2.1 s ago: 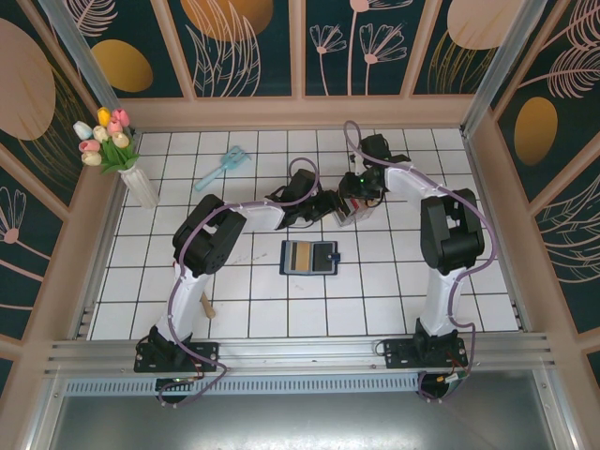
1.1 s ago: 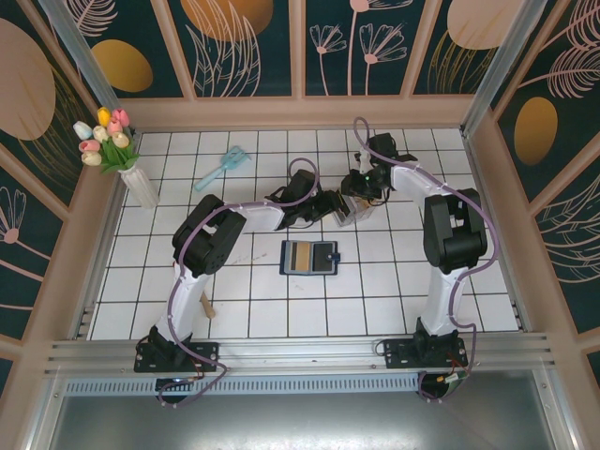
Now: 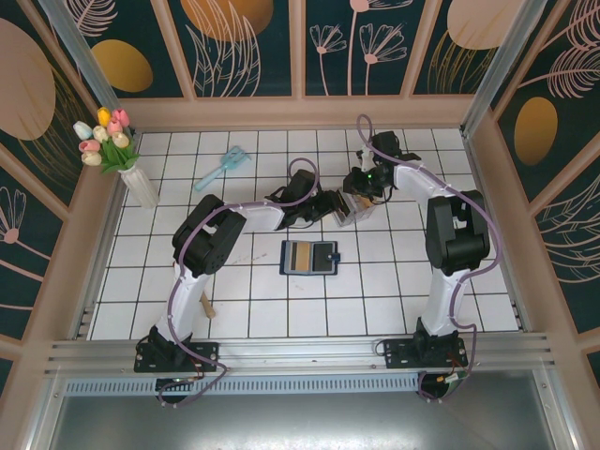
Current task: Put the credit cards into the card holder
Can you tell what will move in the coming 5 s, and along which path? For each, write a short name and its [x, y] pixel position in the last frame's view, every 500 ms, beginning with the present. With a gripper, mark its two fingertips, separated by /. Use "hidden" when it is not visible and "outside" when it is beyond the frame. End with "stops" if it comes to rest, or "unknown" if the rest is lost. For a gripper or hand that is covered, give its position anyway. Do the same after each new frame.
red credit card: [352, 197] [353, 195] [354, 192] [362, 179] [353, 187] [355, 193] [346, 191] [326, 238] [327, 242] [329, 247] [330, 248]
robot's left gripper: [329, 209]/[339, 204] [329, 210]/[339, 204] [329, 210]/[339, 204] [329, 209]/[339, 203] [329, 209]/[339, 204] [328, 210]/[338, 204] [306, 205]/[321, 198] [281, 246]/[297, 239] [274, 248]/[291, 240] [282, 254]/[293, 249] [295, 243]/[295, 242]
robot's right gripper: [344, 190]/[349, 191] [348, 189]/[351, 189] [352, 186]/[353, 186] [366, 171]/[366, 171] [350, 180]/[350, 180] [360, 181]/[361, 181] [345, 184]/[345, 184] [330, 233]/[331, 233] [337, 241]/[337, 241] stops

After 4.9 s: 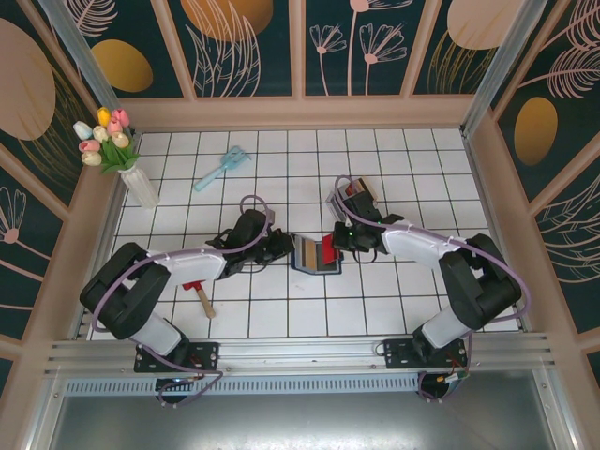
red credit card: [329, 248] [328, 244] [316, 237] [321, 238] [326, 238] [329, 239] [327, 245] [324, 251] [323, 254] [323, 252] [318, 254]
robot's right gripper: [336, 241]/[337, 241] [336, 235]/[336, 235] [316, 231]/[316, 231] [316, 231]/[316, 231] [321, 232]/[321, 232] [332, 224]/[332, 224] [336, 241]/[337, 241] [330, 246]/[331, 246] [327, 247]/[328, 247] [329, 243]/[329, 244] [325, 248]/[325, 248]

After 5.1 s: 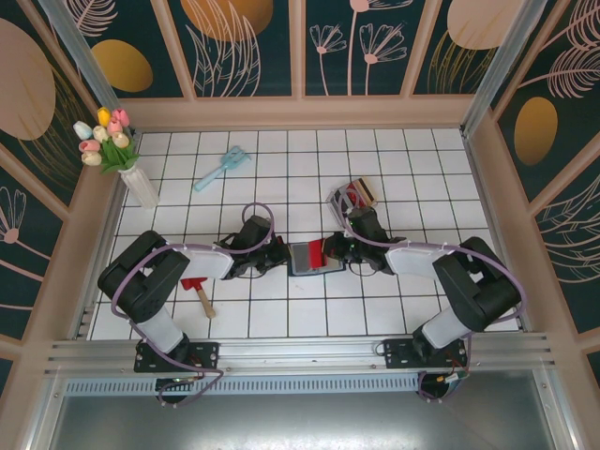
red credit card: [317, 254] [318, 254] [318, 255] [314, 256] [308, 257] stops
robot's right gripper: [324, 248]/[324, 248] [325, 247]/[325, 247] [323, 250]/[324, 250] [322, 249]/[322, 249] [314, 250]/[317, 251] [313, 253]/[314, 254] [310, 253]/[317, 254] [331, 250]/[332, 250] [337, 238]/[346, 238] [338, 249]/[346, 249] [347, 250]/[354, 251]

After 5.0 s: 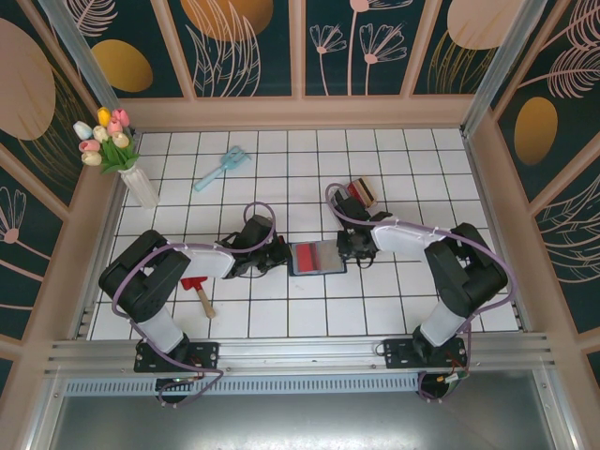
robot's right gripper: [346, 250]/[354, 251] [360, 254]/[367, 255] [342, 250]/[354, 252] [358, 254]/[366, 256] [344, 250]/[353, 251] [339, 252]/[342, 252] [345, 253]/[347, 254] [349, 253]/[353, 254] [354, 246]/[366, 249] [333, 252]/[346, 250] [337, 251]/[343, 250]

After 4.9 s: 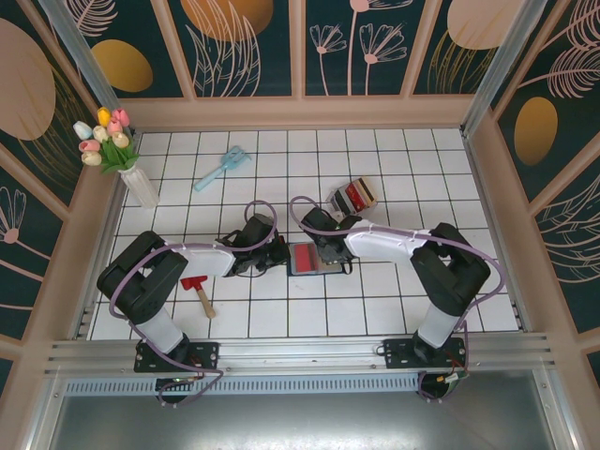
robot's left gripper: [287, 254]/[287, 254] [287, 254]/[287, 254] [291, 240]/[292, 239] [320, 236]/[321, 236] [324, 249]/[333, 246] [322, 251]/[327, 249] [306, 248]/[318, 246] [308, 253]/[318, 252] stops
robot's right gripper: [335, 252]/[343, 250] [343, 250]/[343, 250] [336, 236]/[337, 236] [330, 243]/[331, 244] [343, 243]/[343, 243] [334, 243]/[334, 244] [335, 245]/[335, 245] [332, 245]/[336, 246] [338, 248]/[338, 248] [341, 248]/[344, 249] [338, 247]/[344, 249]

